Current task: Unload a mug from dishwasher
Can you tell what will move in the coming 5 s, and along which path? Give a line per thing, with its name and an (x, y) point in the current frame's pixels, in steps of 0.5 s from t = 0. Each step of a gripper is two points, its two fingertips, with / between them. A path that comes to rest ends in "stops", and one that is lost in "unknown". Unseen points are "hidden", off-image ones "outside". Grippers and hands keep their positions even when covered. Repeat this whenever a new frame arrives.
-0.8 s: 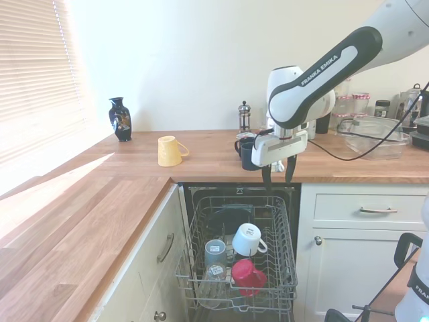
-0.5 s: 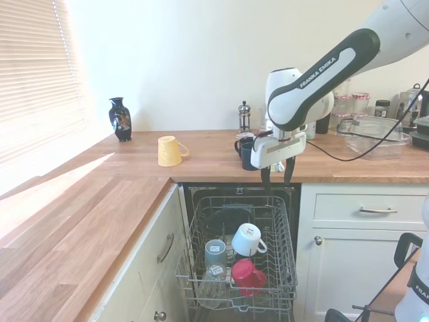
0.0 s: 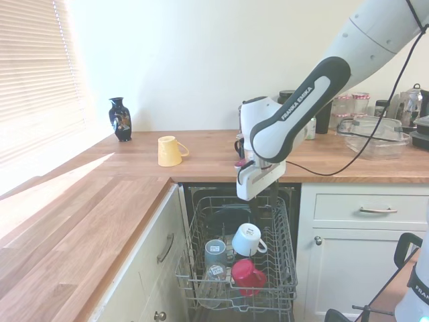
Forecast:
red mug: (248, 277) (248, 277) (248, 277) (247, 277) (245, 277) (245, 277) (244, 277) (243, 275) (243, 273) stops
gripper: (273, 207)/(258, 219) (263, 230)/(250, 246) (258, 254)/(247, 272) (262, 259)/(254, 278) (260, 265)/(254, 284) (254, 271)/(246, 291) (259, 281)/(249, 300) (262, 278)/(250, 296) (261, 276)/(252, 288) (257, 277)/(255, 280) (255, 279)/(254, 280)

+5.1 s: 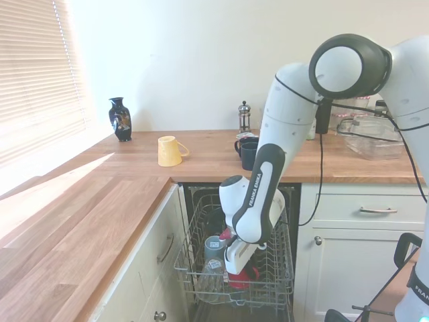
red mug: (241, 270) (243, 252) (235, 229) (228, 197) (224, 171) (223, 159) (219, 153) (213, 155) (212, 156) (210, 159) (210, 161)
gripper: (254, 277)/(253, 278) (254, 256)/(254, 257) (248, 232)/(248, 233) (238, 203)/(237, 203) (234, 177)/(234, 178) (233, 167)/(232, 167) (227, 160)/(226, 160) (222, 162)/(221, 163) (220, 162)/(220, 163) (217, 168)/(217, 168) (217, 169)/(216, 169)

